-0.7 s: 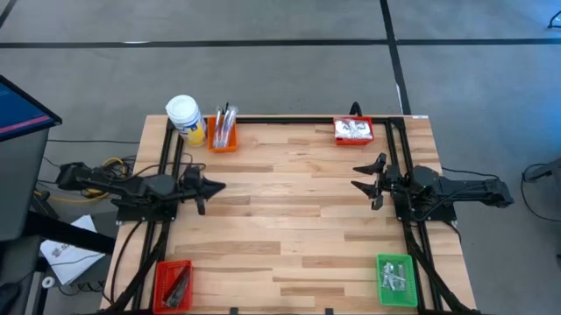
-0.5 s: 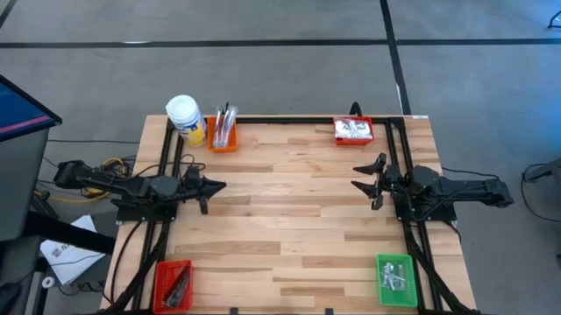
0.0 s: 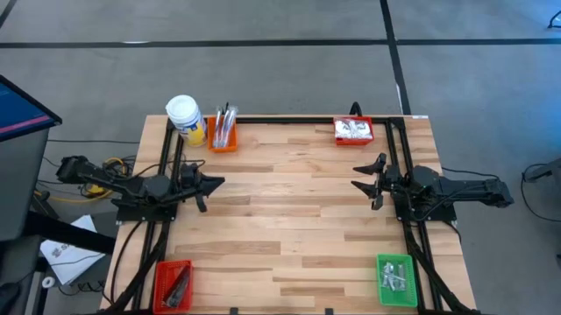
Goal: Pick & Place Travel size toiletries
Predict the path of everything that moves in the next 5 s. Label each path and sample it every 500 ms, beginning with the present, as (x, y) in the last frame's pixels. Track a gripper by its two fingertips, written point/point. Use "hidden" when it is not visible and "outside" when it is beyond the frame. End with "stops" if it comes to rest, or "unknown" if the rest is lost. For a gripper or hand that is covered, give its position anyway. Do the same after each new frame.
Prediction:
robot's left gripper: (225, 178)/(225, 178) (220, 174)/(220, 174) (214, 164)/(214, 164) (213, 150)/(213, 150) (216, 154)/(216, 155) (221, 171)/(221, 171) (220, 184)/(220, 184) (223, 179)/(223, 179) stops

